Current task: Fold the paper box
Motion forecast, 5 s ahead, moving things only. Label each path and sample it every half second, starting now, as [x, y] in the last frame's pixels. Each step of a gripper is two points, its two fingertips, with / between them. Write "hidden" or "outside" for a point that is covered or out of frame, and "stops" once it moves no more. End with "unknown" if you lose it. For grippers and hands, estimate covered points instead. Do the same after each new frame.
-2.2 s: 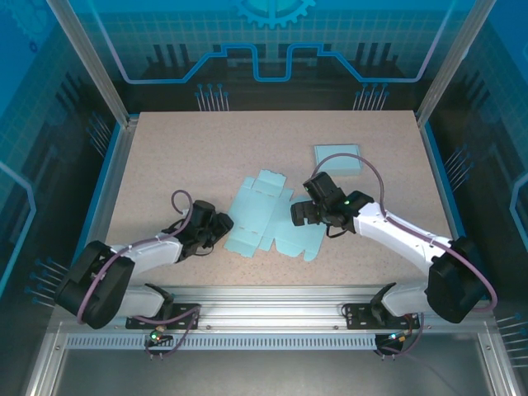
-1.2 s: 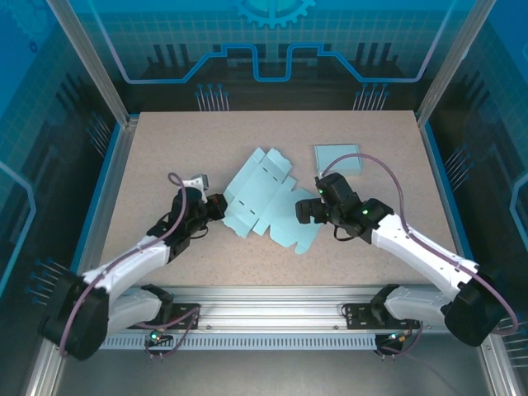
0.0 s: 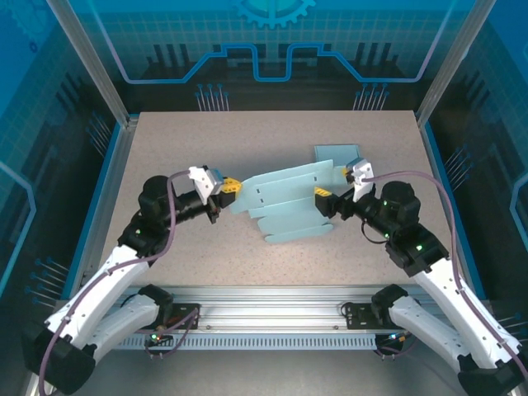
light blue paper box blank: [289, 199] [290, 197] [288, 196] [285, 198] [282, 201] [282, 201] [282, 201] [278, 194] [265, 204] [266, 200] [276, 201]
robot's left gripper: [241, 184]/[241, 185] [244, 176]/[244, 177] [243, 176]/[243, 176] [237, 142]/[252, 176] [263, 158]/[268, 185] [261, 162]/[264, 179] [262, 171]/[263, 176] [255, 184]/[255, 185] [253, 185]/[253, 187] [257, 160]/[257, 161] [260, 174]/[260, 175]
robot's right gripper: [317, 188]/[342, 172] [320, 178]/[336, 163] [319, 177]/[320, 176] [312, 182]/[313, 181] [309, 184]/[309, 183] [307, 184]/[307, 183] [306, 182]/[307, 181] [305, 183]/[319, 167] [315, 170]/[342, 158] [321, 169]/[351, 162] [317, 180]/[344, 177]

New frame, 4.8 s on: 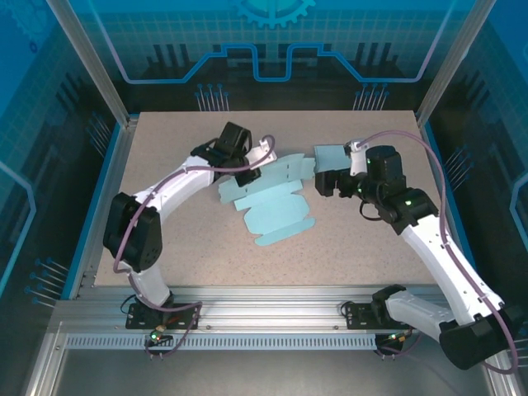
light blue paper box blank: [271, 197] [283, 207] [285, 210] [287, 211] [290, 214] [291, 217] [290, 213] [288, 210] [287, 205] stops
robot's left gripper: [257, 169]/[258, 170] [268, 180]/[269, 181] [273, 182]/[273, 183] [275, 181]/[275, 182] [275, 182]/[275, 183] [270, 184]/[272, 191] [269, 182]/[269, 182] stops
robot's right gripper: [320, 176]/[349, 171] [311, 180]/[332, 180] [303, 171]/[321, 171] [298, 175]/[314, 176] [297, 177]/[308, 179] [298, 179]/[304, 181] [299, 177]/[304, 178] [303, 179]/[312, 182] [323, 196]/[334, 200] [316, 190]/[325, 194] [313, 185]/[322, 189]

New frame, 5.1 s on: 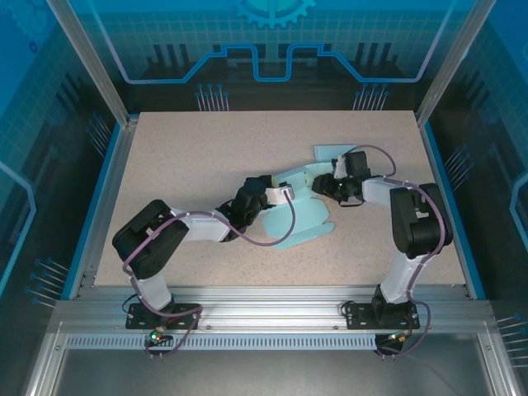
robot's right gripper: [313, 187]/[322, 191] [313, 186]/[324, 190] [315, 186]/[319, 188] [313, 185]/[319, 188] [301, 186]/[305, 188] [317, 188]/[322, 191] [318, 191]/[327, 195] [315, 186]/[320, 188] [313, 181]/[317, 183] [302, 184]/[307, 187] [327, 187]/[334, 191]

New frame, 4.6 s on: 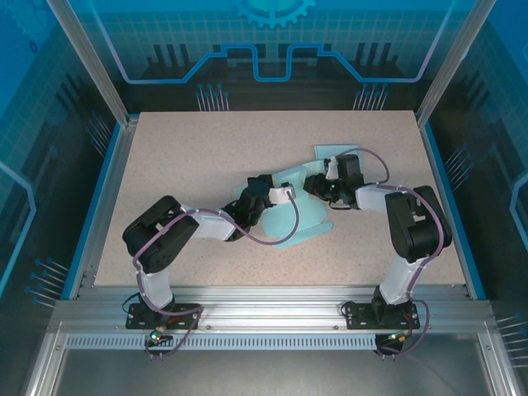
robot's left gripper: [270, 177]/[270, 177] [278, 178]/[278, 179] [280, 180]/[280, 181] [280, 181]/[280, 181] [279, 180]/[279, 180] [279, 179]/[279, 180] [279, 179]/[279, 179] [279, 179]/[279, 180] [279, 179]/[279, 179] [281, 165]/[288, 184] [249, 165]/[282, 181]
robot's right gripper: [303, 186]/[308, 188] [332, 184]/[340, 188] [338, 151]/[344, 155] [326, 168]/[331, 171] [321, 173]/[325, 177] [319, 189]/[324, 192] [313, 191]/[320, 193] [308, 191]/[317, 191] [310, 189]/[314, 189] [310, 189]/[311, 188] [307, 185]/[307, 185]

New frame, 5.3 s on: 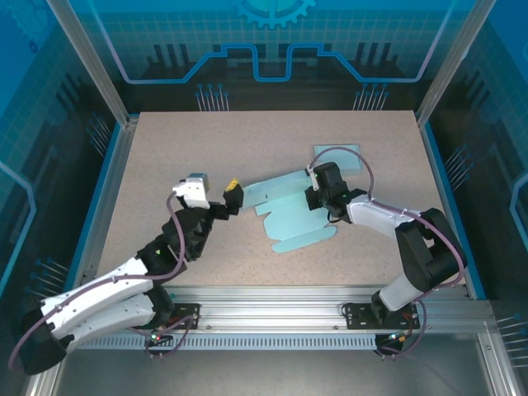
robot's left gripper: [202, 178]/[235, 180] [199, 199]/[225, 191] [222, 196]/[245, 188] [238, 197]/[260, 190] [246, 191]/[268, 183] [228, 203]/[248, 193] [242, 214]/[263, 205] [257, 205]/[277, 198] [266, 198]/[280, 194] [270, 195]/[285, 191] [262, 198]/[279, 196]

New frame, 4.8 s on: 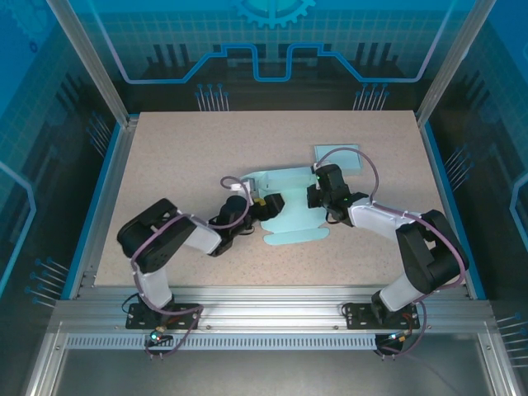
robot's left gripper: [265, 200]/[282, 196] [247, 194]/[267, 194] [191, 197]/[211, 189] [207, 188]/[226, 183] [231, 185]/[248, 182] [244, 190]/[255, 190] [259, 196]/[267, 196] [258, 196]/[268, 199] [255, 201]/[266, 206] [256, 189]/[268, 194] [254, 184]/[262, 187]

